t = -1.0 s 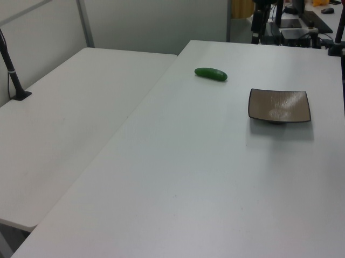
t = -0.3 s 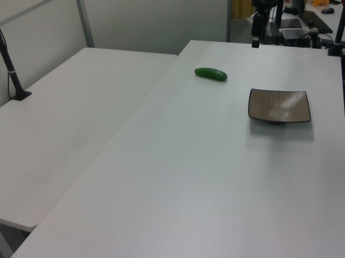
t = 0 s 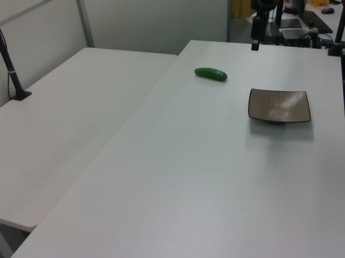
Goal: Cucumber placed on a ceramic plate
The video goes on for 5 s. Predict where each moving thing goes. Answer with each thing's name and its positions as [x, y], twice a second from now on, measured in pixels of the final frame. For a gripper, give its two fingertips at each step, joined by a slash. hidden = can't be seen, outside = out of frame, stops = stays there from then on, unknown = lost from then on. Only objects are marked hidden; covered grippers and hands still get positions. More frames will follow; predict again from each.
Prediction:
green cucumber: [211, 74] [211, 74] [211, 74] [211, 74] [211, 74] [211, 74] [211, 74] [211, 74] [211, 65] [215, 49] [236, 44]
gripper: [260, 42]/[255, 51] [257, 42]/[253, 51] [242, 36]/[235, 46] [229, 32]/[219, 41] [220, 43]/[210, 52] [219, 60]/[208, 69] [218, 67]/[209, 76] [215, 72]/[210, 76] [214, 69]/[209, 73] [219, 46]/[214, 50] [241, 42]/[238, 47]

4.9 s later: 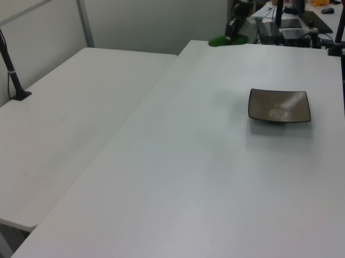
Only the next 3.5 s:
green cucumber: [229, 40] [255, 55] [274, 75] [280, 95] [282, 102] [282, 104] stops
gripper: [234, 40]/[230, 45] [258, 54]/[256, 59] [278, 75]/[276, 79] [283, 94]/[282, 99] [286, 96]/[285, 102] [285, 87]/[283, 97] [276, 49]/[274, 59] [272, 28]/[266, 36]

